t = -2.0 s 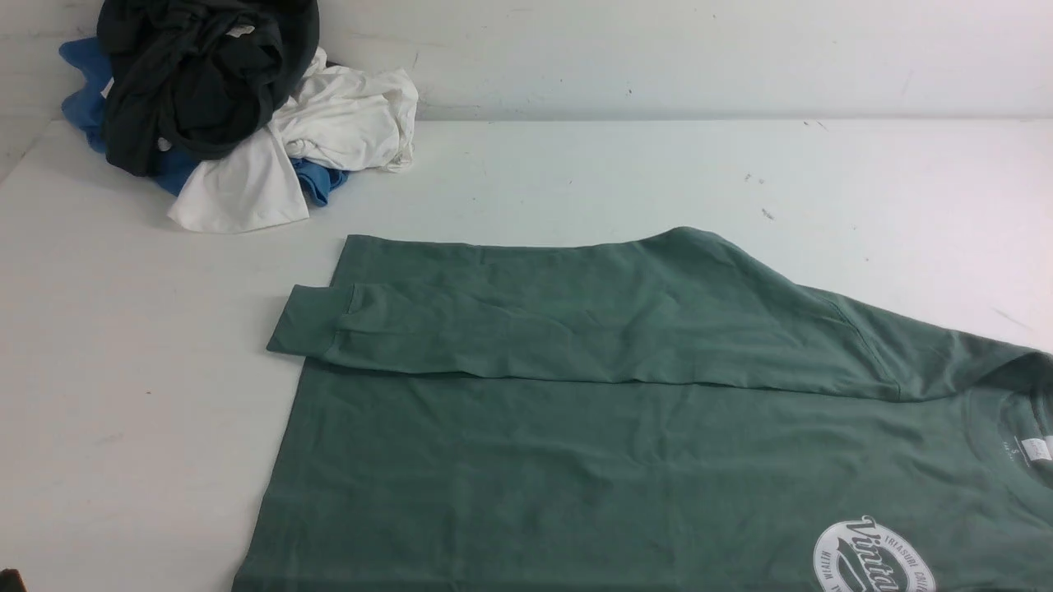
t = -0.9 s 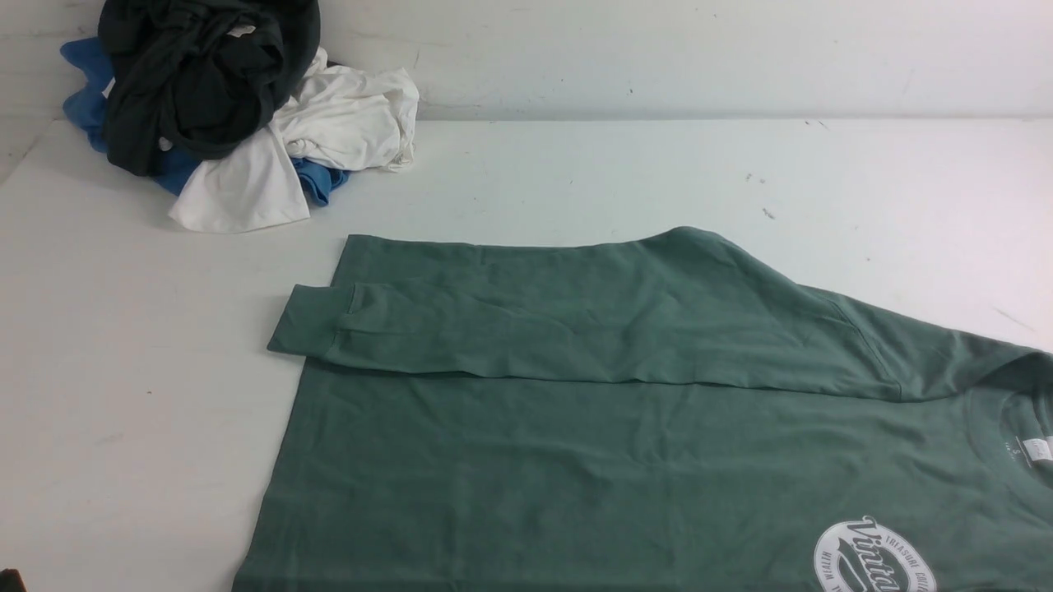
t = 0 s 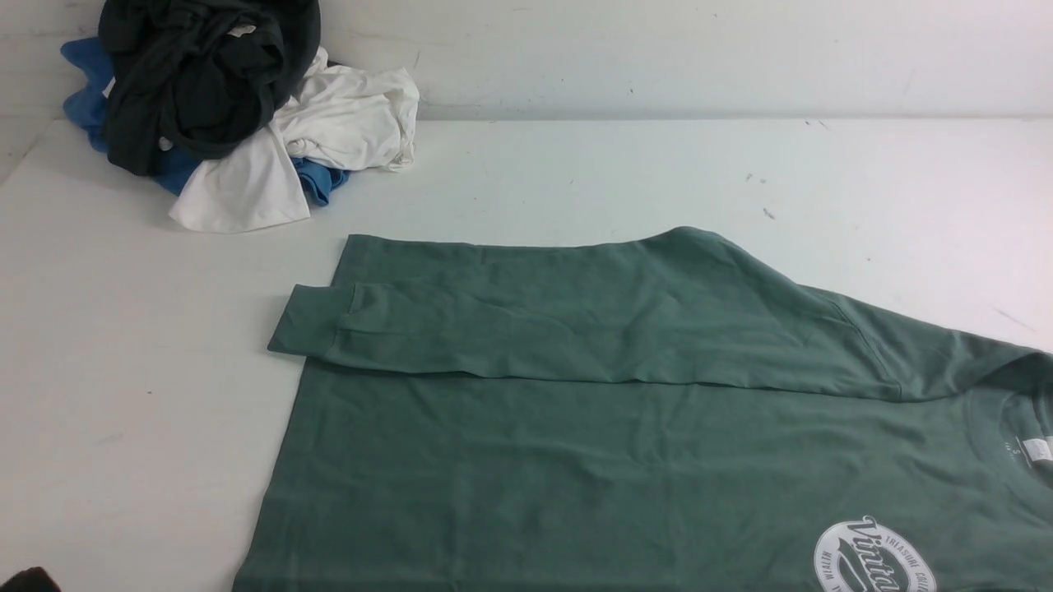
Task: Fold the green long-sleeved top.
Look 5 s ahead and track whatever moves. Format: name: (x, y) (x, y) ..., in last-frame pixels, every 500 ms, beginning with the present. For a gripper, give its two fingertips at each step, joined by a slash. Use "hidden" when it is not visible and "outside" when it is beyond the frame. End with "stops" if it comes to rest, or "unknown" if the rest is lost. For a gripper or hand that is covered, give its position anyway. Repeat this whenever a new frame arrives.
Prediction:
robot's left gripper: (41, 590)/(41, 590) (121, 557)/(121, 557) (62, 443)/(62, 443) (99, 556)/(100, 556) outside outside outside outside (312, 464)/(315, 468) (363, 312)/(366, 315) (335, 388)/(343, 394)
robot's right gripper: outside outside outside (999, 413)/(999, 413) (956, 568)/(956, 568) (954, 561)/(954, 561) (950, 553)/(950, 553) (950, 553)/(950, 553) (951, 552)/(951, 552) (987, 530)/(987, 530) (988, 530)/(988, 530)

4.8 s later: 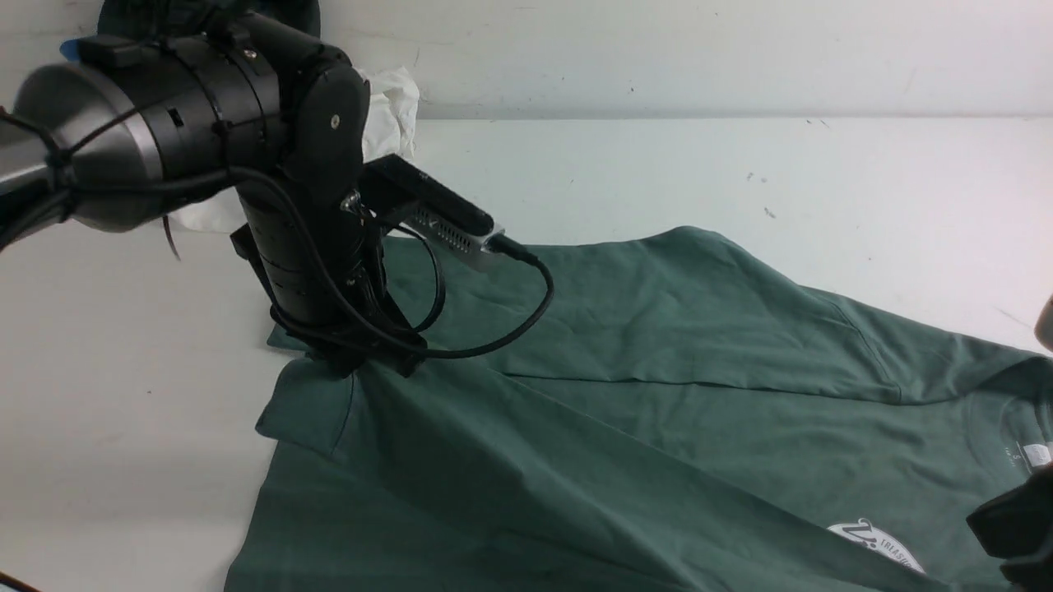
robot's left gripper: (346, 361)/(349, 364) (326, 384)/(360, 407) (299, 302)/(339, 329) (343, 337)/(372, 368) (367, 336)/(368, 337) (302, 333)/(311, 336) (262, 318)/(321, 324) (298, 320)/(302, 320) (317, 269)/(320, 269) (285, 298)/(289, 299) (258, 498)/(263, 498)
robot's right gripper: (988, 530)/(988, 530) (987, 525)/(987, 525) (988, 508)/(988, 508) (991, 500)/(991, 500) (991, 500)/(991, 500) (994, 507)/(994, 507) (995, 509)/(995, 509) (992, 504)/(992, 504) (990, 499)/(990, 499) (974, 508)/(974, 508) (980, 528)/(980, 528)

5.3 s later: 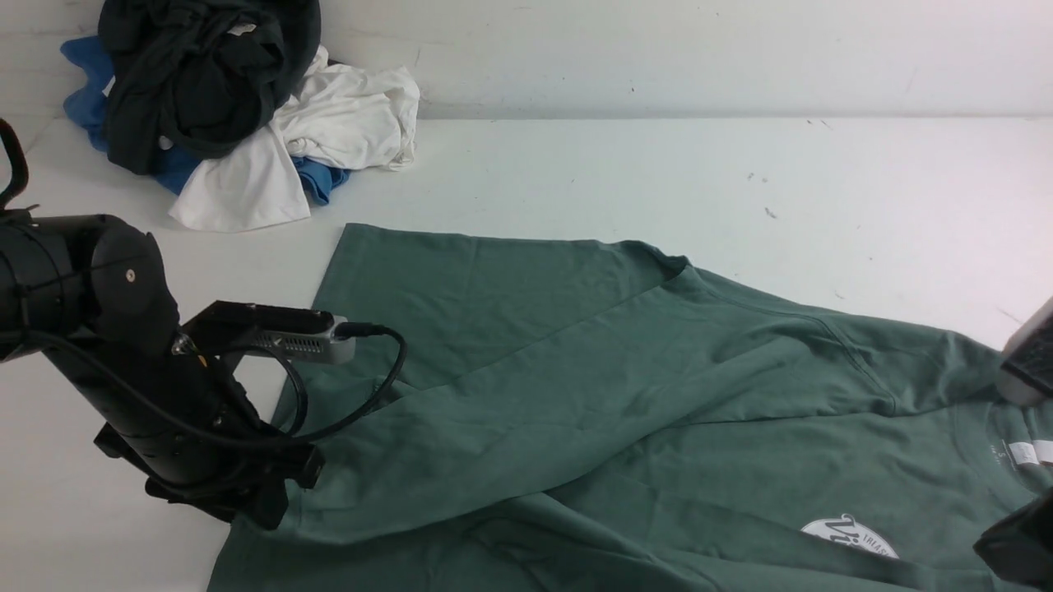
green long-sleeved top: (619, 444) (619, 444) (619, 444) (619, 444) (618, 444) (615, 444) (612, 440) (596, 421) (584, 371) (622, 367) (619, 372)
robot's left gripper: (249, 510)/(282, 515) (210, 546)/outside outside outside outside outside outside (207, 528)/(207, 530) (221, 273)/(223, 276) (319, 312)/(322, 315) (297, 423)/(325, 474)
robot's right gripper: (999, 553)/(999, 553) (936, 548)/(937, 548) outside outside/(920, 590) outside outside outside (957, 505)/(959, 501) (927, 284)/(929, 281) (840, 215)/(843, 213) (817, 218)/(819, 216)

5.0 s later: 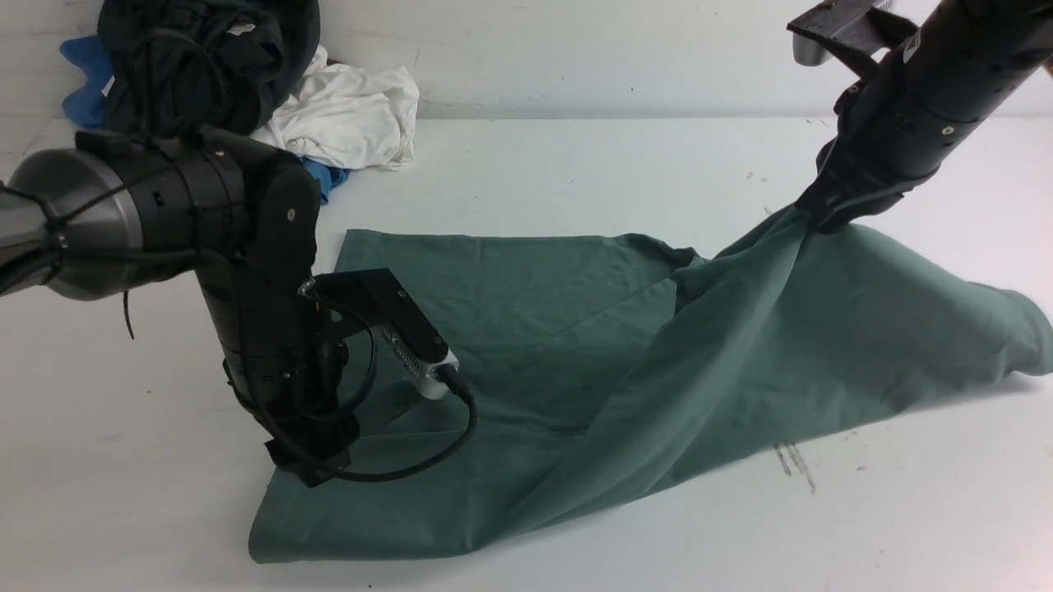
green long-sleeved top: (619, 372) (619, 370) (617, 362) (609, 341) (611, 290) (627, 295) (643, 287) (640, 301) (629, 303) stops
robot's left gripper: (295, 426)/(323, 475) (320, 436)/(340, 475) (330, 431)/(332, 435) (294, 312)/(296, 315) (251, 184)/(254, 187) (288, 170)/(291, 173) (325, 177)/(328, 179) (346, 202)/(356, 212) (237, 86)/(290, 112) (361, 250)/(363, 251) (332, 231)/(332, 231)
robot's right gripper: (818, 218)/(820, 216) (814, 218)/(816, 217) (814, 219)/(816, 217) (834, 216)/(836, 214) (884, 187)/(886, 185) (879, 205)/(881, 204) (848, 193)/(850, 191) (830, 231)/(838, 226) (895, 172)/(959, 149) (836, 161)/(897, 154) (848, 232)/(908, 219)

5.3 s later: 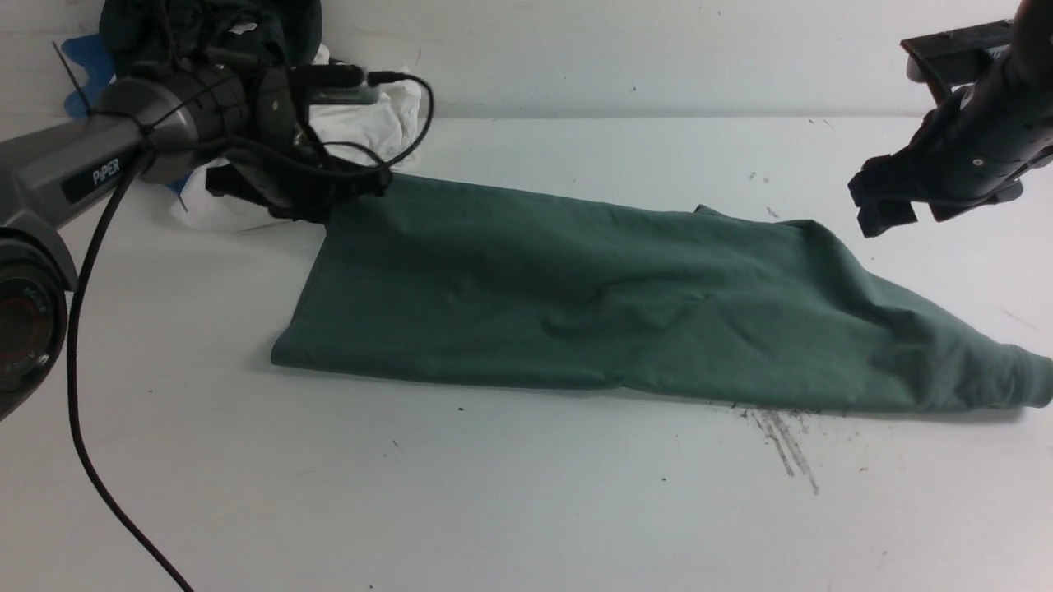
green long-sleeved top: (629, 303) (620, 303) (584, 302) (576, 300) (572, 298) (621, 304) (630, 310) (547, 328) (525, 332) (526, 332) (541, 334)
robot's left gripper: (337, 212)/(338, 212) (489, 223)/(490, 223) (377, 226)/(378, 226) (375, 147)/(375, 147) (389, 173)/(390, 173) (372, 159)/(373, 159) (296, 55)/(297, 55) outside (164, 176)/(165, 177) (337, 334)/(338, 334) (363, 395)/(363, 395)
robot's right gripper: (867, 224)/(929, 210) (871, 227)/(933, 213) (873, 228)/(935, 214) (925, 307)/(989, 317) (900, 365)/(959, 378) (987, 336)/(996, 336) (824, 126)/(833, 123) (452, 265)/(460, 261) (519, 223)/(526, 219) (606, 212)/(614, 208) (573, 183)/(581, 180)

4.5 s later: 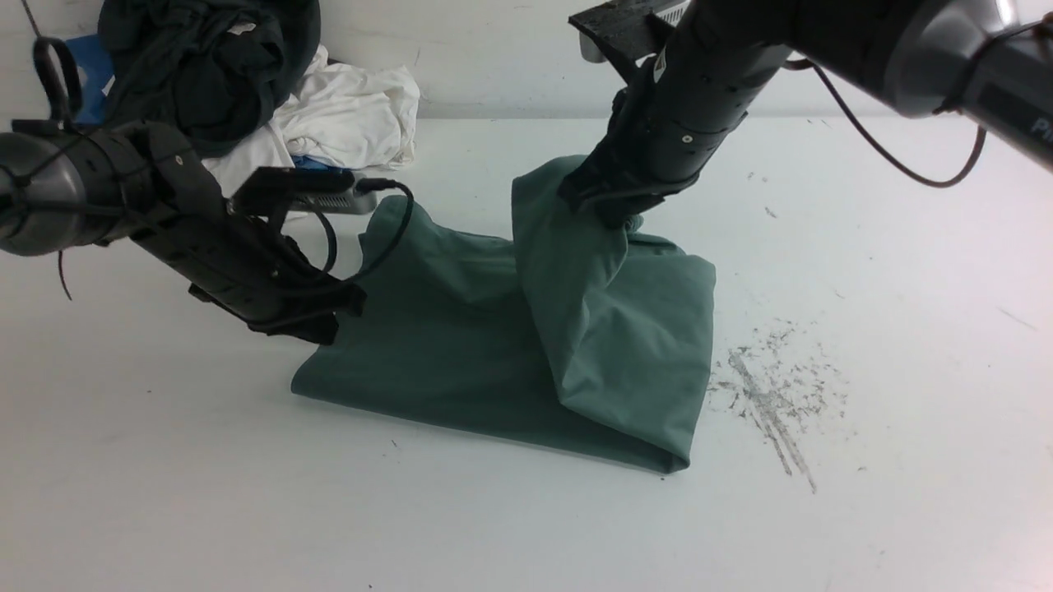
robot's left gripper: (337, 334)/(338, 334) (363, 395)/(363, 395) (383, 409)/(383, 409) (379, 390)/(379, 390) (352, 262)/(352, 262) (447, 258)/(448, 258) (397, 338)/(397, 338) (359, 220)/(360, 220) (68, 194)/(68, 194) outside outside
robot's right gripper: (606, 212)/(614, 208) (573, 183)/(581, 180) (475, 221)/(482, 219) (455, 289)/(462, 288) (426, 271)/(479, 255) (574, 193)/(593, 185) (552, 280)/(553, 280) (570, 98)/(570, 98) outside outside outside

